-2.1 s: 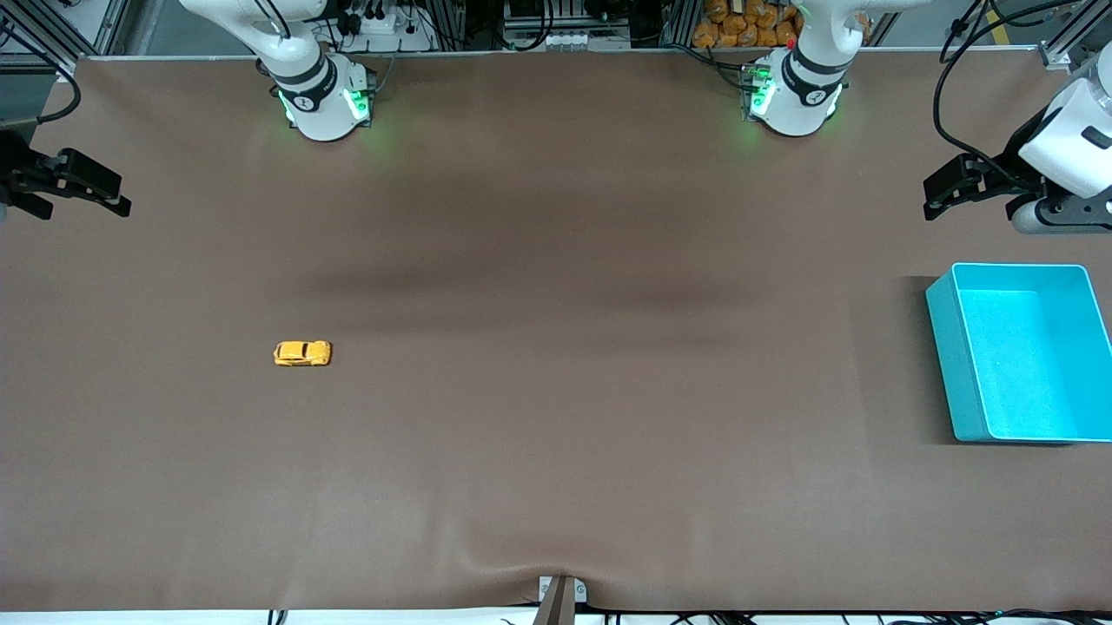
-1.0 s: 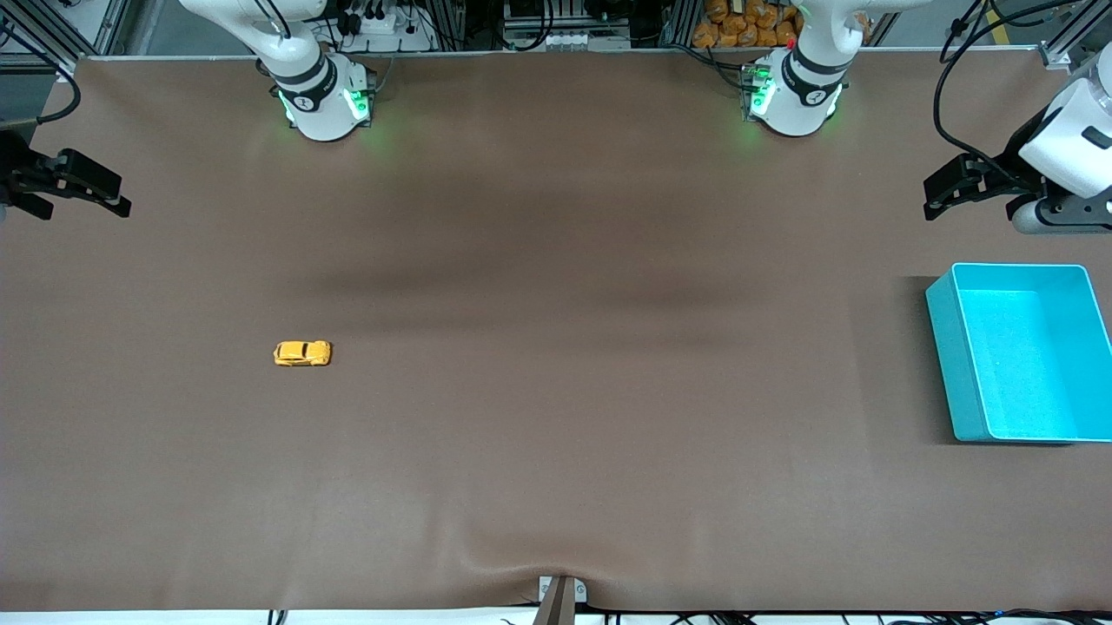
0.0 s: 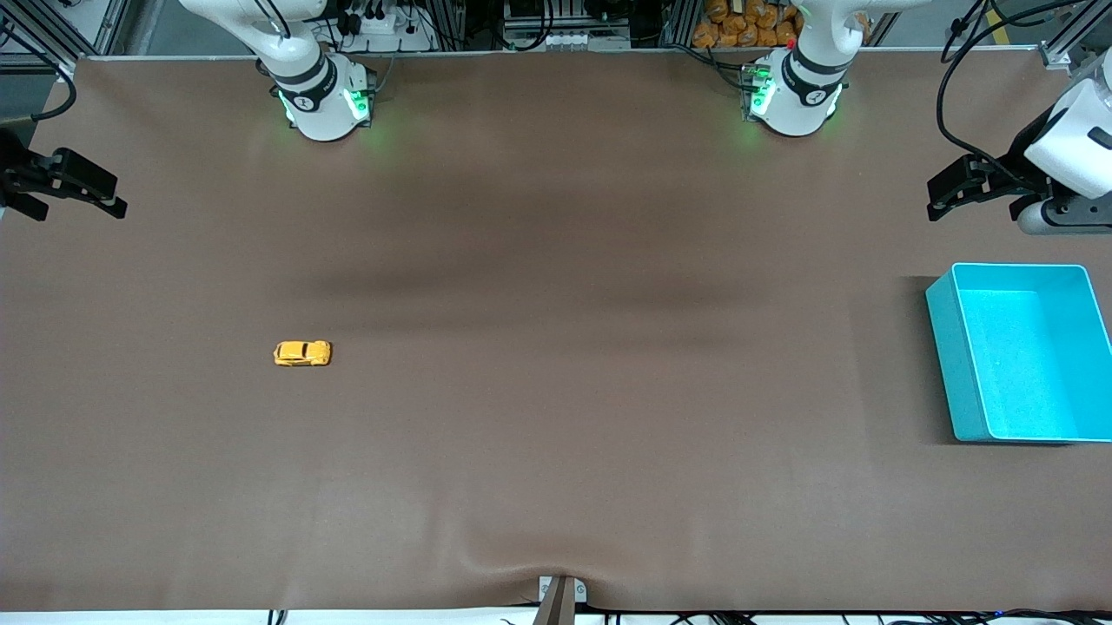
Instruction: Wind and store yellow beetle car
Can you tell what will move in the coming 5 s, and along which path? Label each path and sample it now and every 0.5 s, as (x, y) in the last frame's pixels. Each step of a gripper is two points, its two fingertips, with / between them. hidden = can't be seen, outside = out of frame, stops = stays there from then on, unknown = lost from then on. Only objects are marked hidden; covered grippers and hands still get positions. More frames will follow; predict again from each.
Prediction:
yellow beetle toy car: (302, 354) (302, 354) (302, 354) (302, 354) (302, 354) (302, 354) (302, 354) (302, 355) (302, 356) (299, 356) (278, 357)
robot's right gripper: (49, 214)/(121, 211) (50, 214)/(122, 211) (87, 225)/(159, 213) (173, 274)/(233, 243) (238, 330)/(271, 287) (266, 368)/(276, 320) (282, 372)/(289, 330) (292, 370)/(298, 336) (297, 364)/(300, 345) (295, 364)/(298, 346) (271, 364)/(276, 346)

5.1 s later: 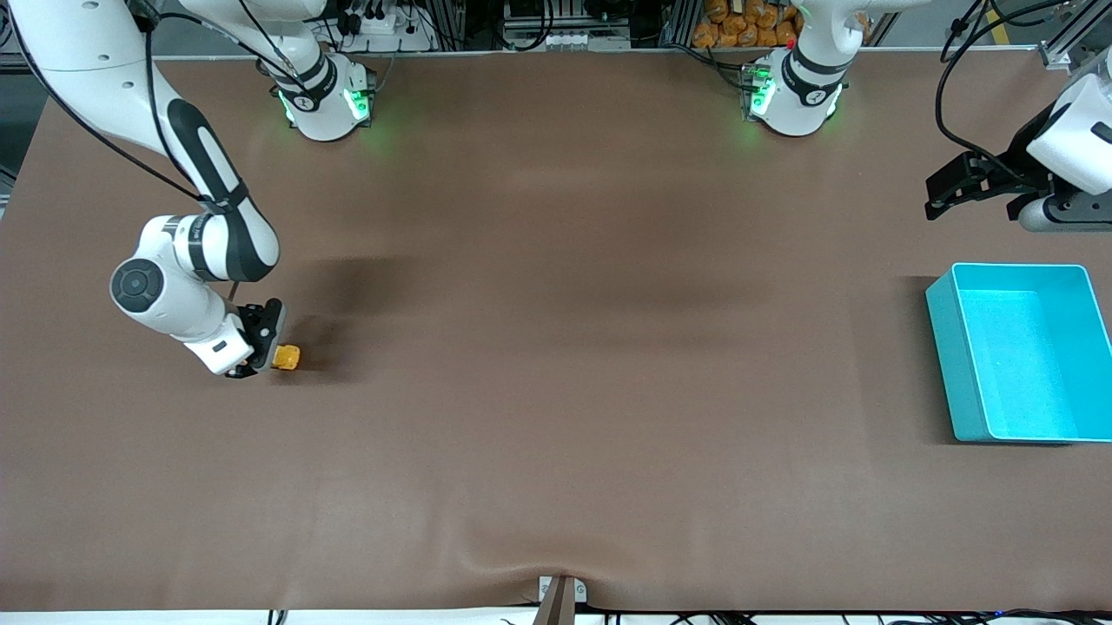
yellow beetle toy car: (273, 358) (247, 354) (225, 352) (216, 350) (303, 348) (534, 346) (766, 344) (882, 327) (897, 325) stops
robot's left gripper: (932, 212)/(1007, 213) (932, 212)/(1007, 213) (932, 212)/(1007, 213) (933, 212)/(1007, 213) (934, 213)/(1009, 213) (937, 215)/(1011, 214) (946, 231)/(1018, 227) (969, 255)/(1019, 219) (966, 288)/(983, 236) (955, 302)/(952, 249) (923, 307)/(915, 260)
robot's right gripper: (265, 363)/(270, 346) (235, 361)/(240, 344) (215, 359)/(220, 342) (198, 360)/(204, 340) (146, 375)/(157, 327) (111, 365)/(123, 315) (68, 361)/(84, 308) (17, 337)/(42, 279) outside/(14, 238) (16, 253)/(89, 214) (23, 232)/(96, 214)

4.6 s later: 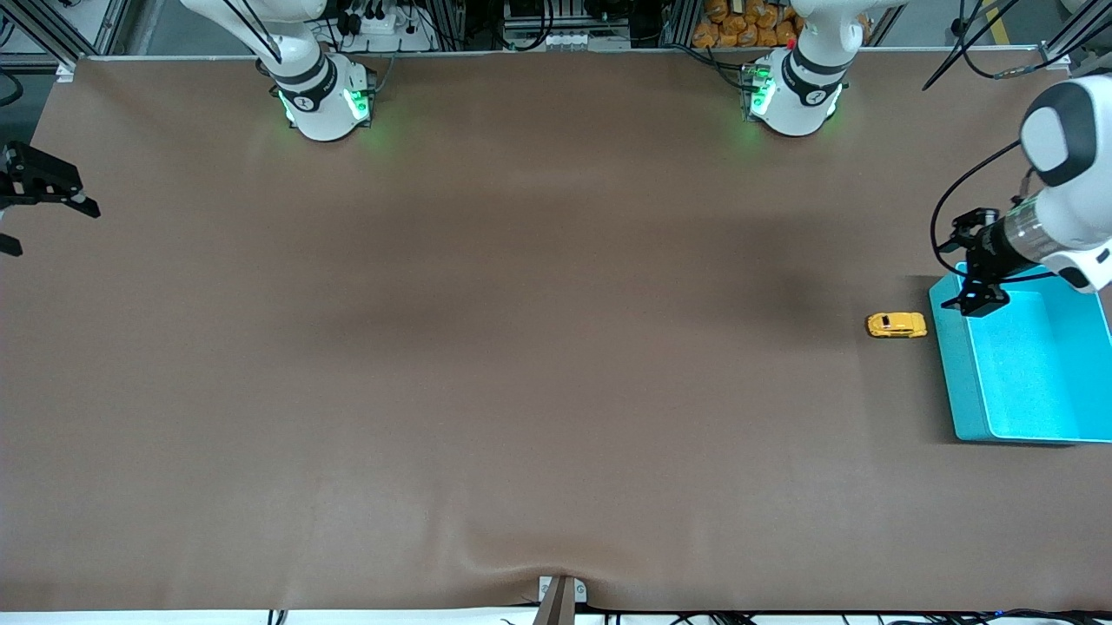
yellow beetle toy car: (897, 325) (897, 325) (897, 325) (897, 325) (898, 327) (907, 322) (937, 314) (989, 321) (1021, 331) (1039, 340) (1047, 349)
robot's left gripper: (948, 304)/(943, 253) (913, 309)/(906, 262) (909, 332)/(901, 289) (900, 341)/(892, 300) (896, 343)/(889, 319) (905, 341)/(900, 317) (931, 328)/(931, 301) (970, 337)/(980, 313) (1019, 334)/(1039, 318) (1021, 346)/(1046, 337) (1030, 356)/(1057, 351)
robot's right gripper: (23, 248)/(95, 212) (21, 230)/(95, 216) (23, 231)/(97, 224) (47, 224)/(117, 220) (55, 216)/(123, 215) (45, 206)/(118, 204) (37, 200)/(111, 198) (37, 198)/(109, 199) (36, 197)/(108, 200) (30, 195)/(103, 198) (25, 194)/(98, 198)

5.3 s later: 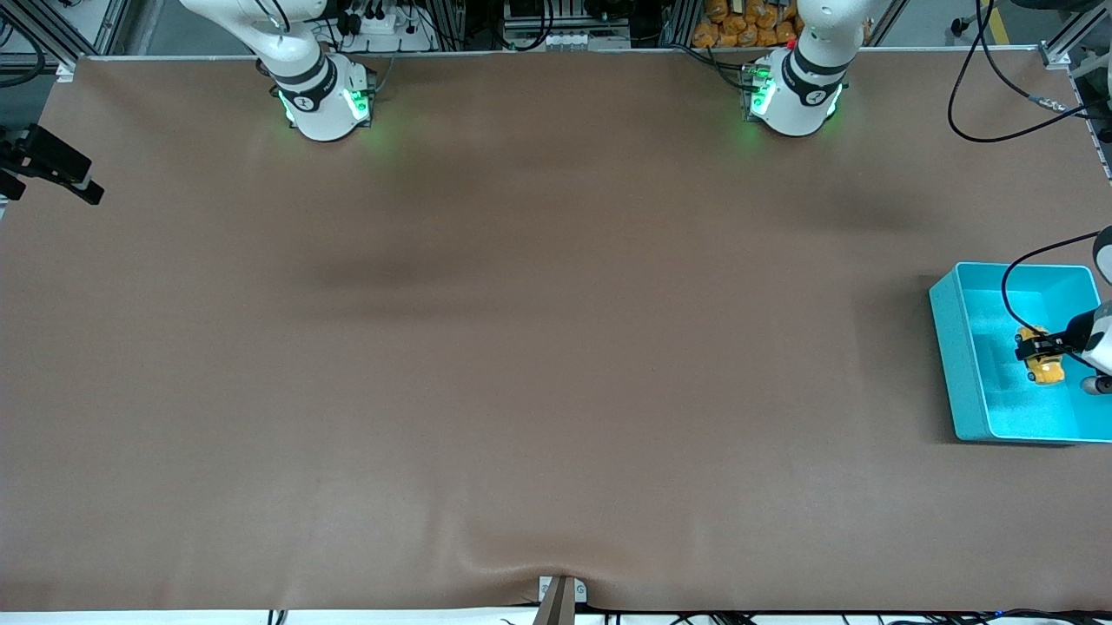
yellow beetle toy car: (1039, 354) (1032, 353) (1020, 356) stops
robot's left gripper: (1020, 357)/(1047, 353) (1017, 352)/(1044, 351) (1010, 354)/(1041, 354) (1038, 360)/(1098, 364) (1030, 335)/(1095, 337) (948, 290)/(1016, 287) (919, 219)/(993, 218) (923, 193)/(999, 197) (940, 192)/(1017, 194) (941, 190)/(1017, 192) (952, 191)/(1028, 192)

